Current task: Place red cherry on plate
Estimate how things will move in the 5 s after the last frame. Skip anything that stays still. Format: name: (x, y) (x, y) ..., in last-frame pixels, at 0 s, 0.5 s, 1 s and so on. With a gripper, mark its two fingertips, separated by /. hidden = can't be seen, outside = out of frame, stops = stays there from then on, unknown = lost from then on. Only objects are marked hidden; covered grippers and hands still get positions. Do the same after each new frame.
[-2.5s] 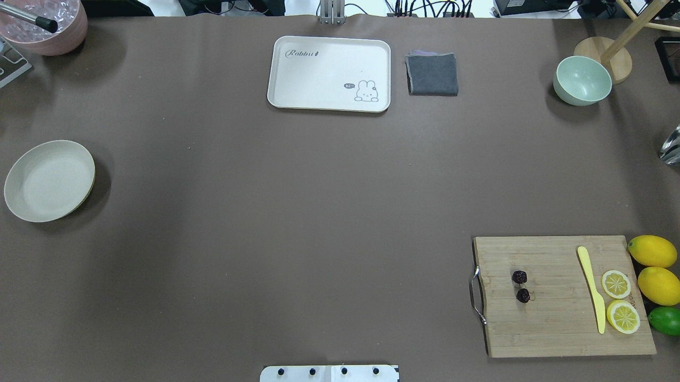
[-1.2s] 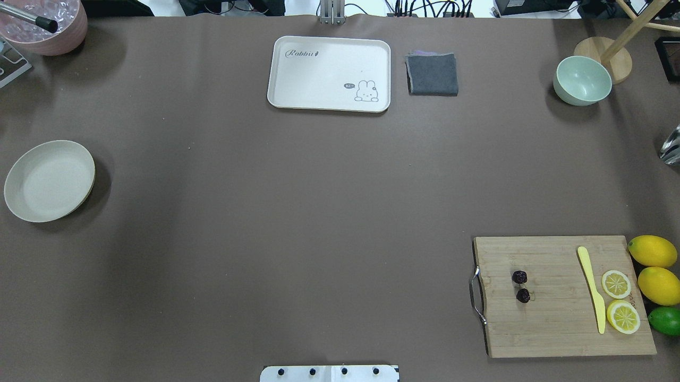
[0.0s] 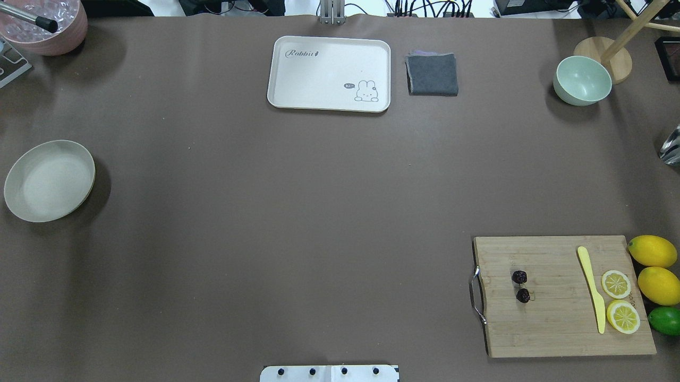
round cream plate: (50, 180) (50, 180) (50, 180) (51, 181) (62, 183) (74, 185) (132, 178) (205, 167) (278, 156) (333, 214) (336, 214)
robot's left gripper: outside outside/(8, 183) outside/(18, 187) outside/(17, 189) (12, 188)/(14, 188) (27, 185)/(28, 186) (59, 138)/(60, 138) (138, 96)/(140, 95) (239, 157)/(241, 157) (282, 207)/(284, 208) (294, 211)/(296, 211)

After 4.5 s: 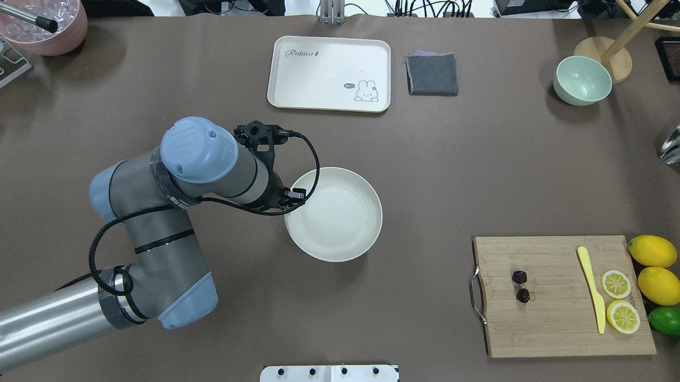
robot's left gripper: (283, 208)/(284, 208) (294, 211)/(296, 211) (294, 207)/(298, 207) (255, 180)/(286, 180) (138, 135)/(171, 133) outside/(14, 135) outside outside outside outside outside
robot's right gripper: outside outside outside outside outside outside (617, 138)/(667, 128) (585, 168)/(635, 158) (544, 199)/(592, 192) (530, 234)/(574, 228) (519, 266)/(561, 261)

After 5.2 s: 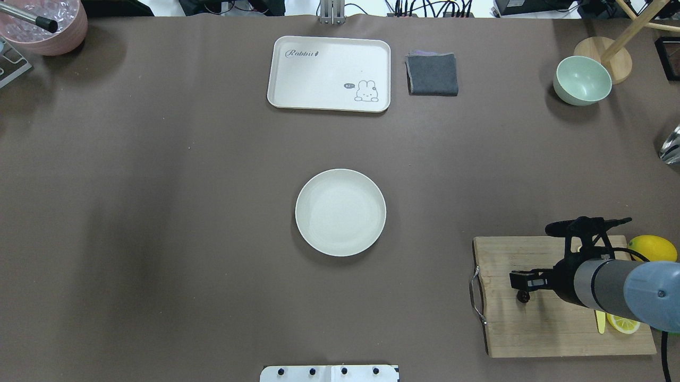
pair of dark red cherries: (522, 286) (522, 286) (523, 286) (524, 286) (525, 286) (535, 280) (549, 259) (533, 217) (445, 185) (390, 190) (352, 202)
robot's right gripper: (515, 274)/(554, 269) (513, 280)/(545, 276) (516, 280)/(535, 277) (519, 279)/(533, 277) (520, 280)/(531, 278) (527, 275)/(537, 274) (547, 253)/(558, 252) (524, 209)/(537, 209) (441, 177)/(455, 177) (375, 176)/(387, 175) (350, 202)/(360, 201)

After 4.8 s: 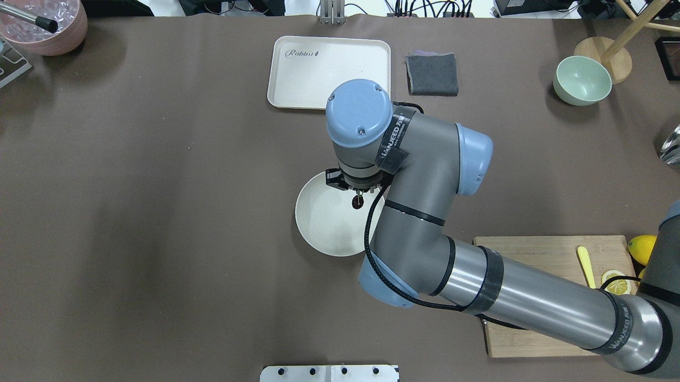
round cream plate: (340, 212) (340, 212) (340, 212) (340, 212) (338, 208) (336, 196) stops
pair of dark red cherries: (357, 193) (344, 216) (335, 245) hidden (344, 242) (339, 207) (340, 189) (337, 184) stops
robot's right gripper: (358, 190)/(369, 189) (343, 218)/(353, 217) (338, 237)/(348, 236) (341, 245)/(351, 244) (341, 221)/(351, 220) (337, 194)/(347, 194) (343, 178)/(353, 178) (343, 177)/(358, 177) (324, 166)/(359, 167) (390, 119)/(439, 120) (540, 83)/(590, 81)

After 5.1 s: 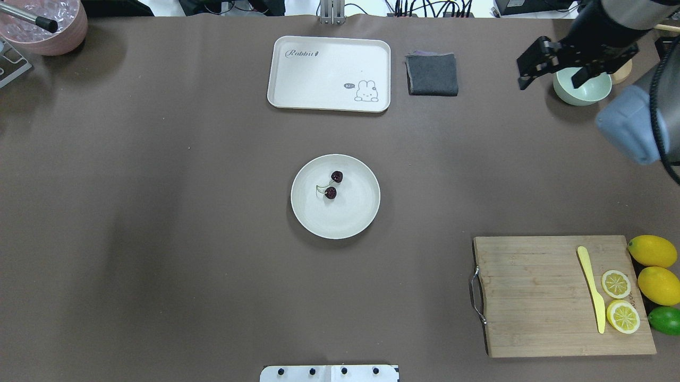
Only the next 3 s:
robot's left gripper: outside outside/(5, 136) outside outside outside outside outside
robot's right gripper: (564, 82)/(613, 79) outside outside outside outside outside outside

